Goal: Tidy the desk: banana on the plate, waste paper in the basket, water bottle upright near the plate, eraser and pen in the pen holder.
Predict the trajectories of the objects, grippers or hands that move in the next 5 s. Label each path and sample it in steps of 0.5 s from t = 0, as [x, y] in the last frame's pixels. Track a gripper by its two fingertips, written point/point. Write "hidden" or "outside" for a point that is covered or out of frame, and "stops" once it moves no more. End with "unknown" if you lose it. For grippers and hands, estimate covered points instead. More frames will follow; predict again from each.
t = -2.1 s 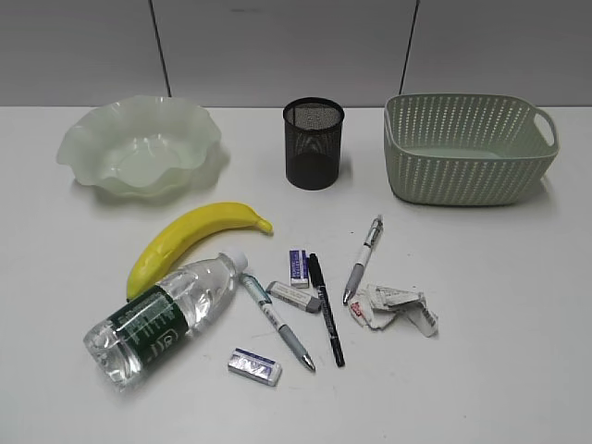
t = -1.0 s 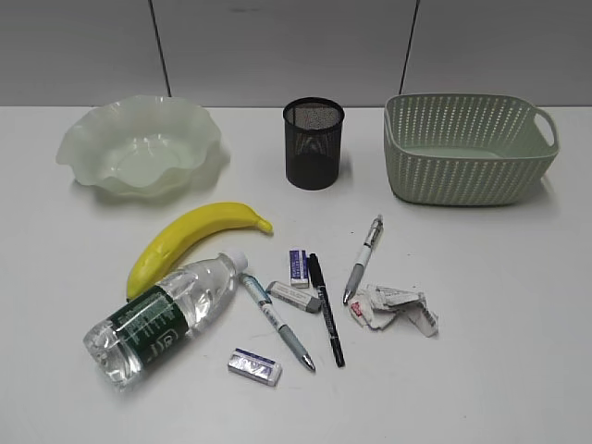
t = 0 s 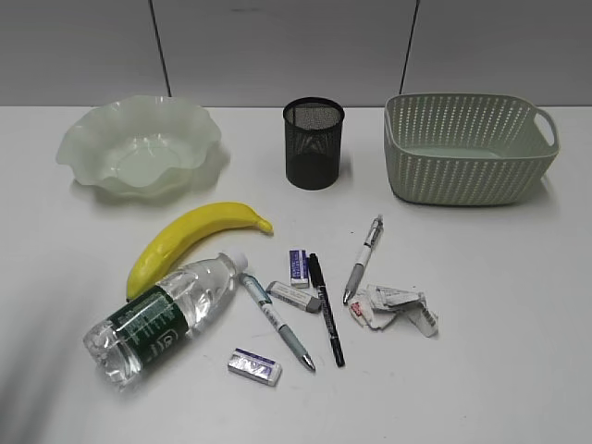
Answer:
yellow banana: [189, 237] [189, 237] [187, 236] [175, 216] [165, 136] [145, 97] [123, 110] [136, 127] [148, 143] stops
robot's left gripper: outside [105, 205]/[137, 209] [147, 228]/[183, 236] [156, 241]/[177, 248] [161, 191]/[184, 196] [103, 104]/[128, 108] [88, 101]/[128, 106] [55, 84]/[97, 89] outside outside outside

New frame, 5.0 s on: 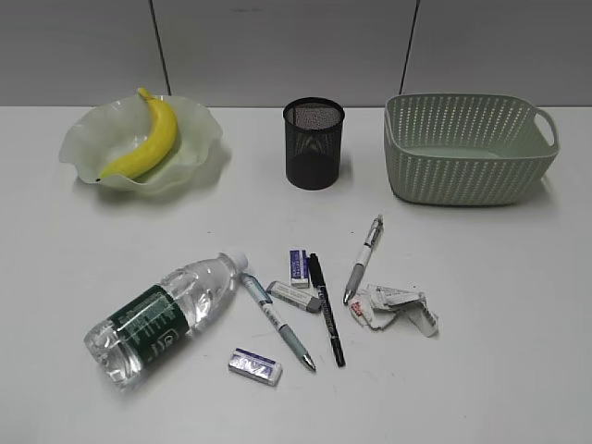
crumpled waste paper: [394, 308] [394, 308] [394, 308] [409, 252] [435, 158] [460, 71] [470, 154] [454, 157] stops
white and grey pen: [364, 259] [364, 259] [364, 259] [361, 258] [356, 256] [352, 254] stops
robot's left gripper: outside outside outside outside outside outside outside outside outside outside outside/[17, 202]
robot's right gripper: outside [537, 257]/[567, 229] [414, 305]/[435, 265] [403, 305]/[409, 294] [425, 187]/[427, 185] [483, 74]/[488, 72] [472, 128]/[513, 118] [582, 132]/outside outside stops

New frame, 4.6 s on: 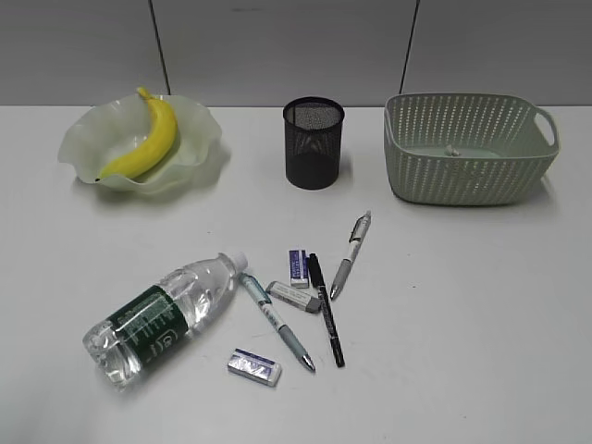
water bottle with green label: [164, 316] [164, 316] [162, 316] [158, 312] [149, 285] [118, 224] [103, 166] [130, 167] [160, 191] [169, 195] [152, 205]
robot's left gripper: outside [20, 186]/[53, 198] [167, 231]/[200, 263] [177, 280]/[209, 313] [181, 253]/[209, 277] [146, 192]/[185, 211] [89, 121]/[137, 128] [112, 114]/[158, 124] [169, 166]/[207, 178] [161, 162]/[200, 171] [144, 172]/[184, 182]

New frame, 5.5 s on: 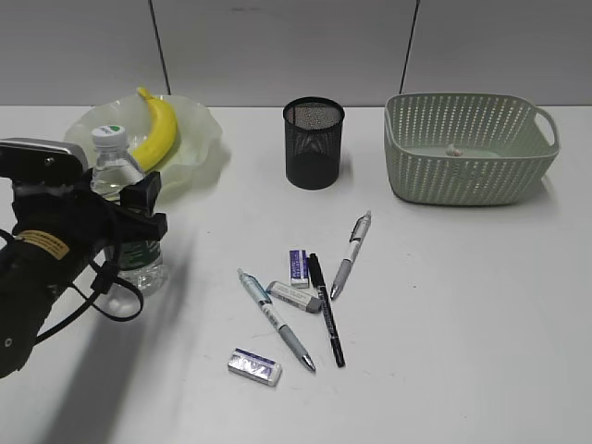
water bottle with green label: [127, 214] [123, 222] stops
robot's left gripper: [112, 176]/[154, 181] [105, 177]/[157, 183] [51, 95]/[110, 92] [2, 90]/[62, 87] outside outside stops
robot's right gripper: outside outside outside outside outside outside outside [554, 213]/[585, 187] [347, 241]/[370, 211] [264, 311]/[289, 289] [254, 326]/[280, 307]

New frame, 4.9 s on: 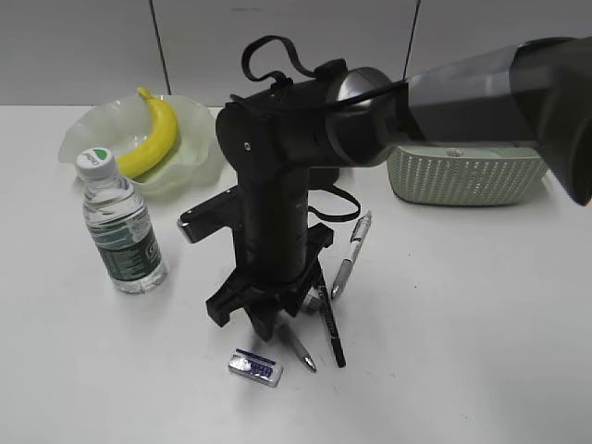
teal and grey pen: [278, 322] [278, 317] [292, 198] [305, 80] [303, 56] [300, 86] [305, 117] [307, 135] stops
robot's left gripper: outside outside outside outside outside outside outside outside outside outside outside/[11, 54]
robot's right gripper: [258, 331]/[284, 311] [258, 330]/[281, 313] [253, 299]/[261, 294] [285, 63]/[295, 60] [298, 40]/[306, 39] [297, 78]/[307, 76] [313, 83]/[343, 76] [442, 111]/[481, 100] outside outside outside

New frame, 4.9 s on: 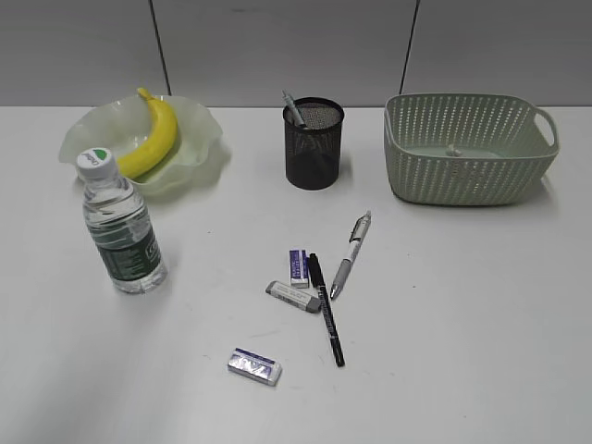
white and grey pen: [352, 254] [352, 254] [352, 254] [349, 252] [346, 251] [346, 178] [349, 57] [323, 41] [325, 80] [323, 109] [327, 130]
black marker pen: [327, 309] [327, 309] [327, 309] [313, 313] [299, 317] [292, 319] stops
grey eraser: [294, 297] [294, 297] [294, 297] [280, 297] [266, 296] [254, 296] [242, 295] stops
blue and white eraser: [299, 268] [299, 268] [299, 268] [291, 268] [283, 268] [278, 268] stops
robot's left gripper: outside [238, 63]/[268, 72] [349, 160]/[377, 173] [351, 213]/[382, 229] [342, 235]/[369, 251] [360, 207]/[366, 210] [360, 44]/[367, 45] [326, 24]/[333, 23] [326, 70]/[331, 69] [324, 79]/[347, 77] [311, 1]/outside

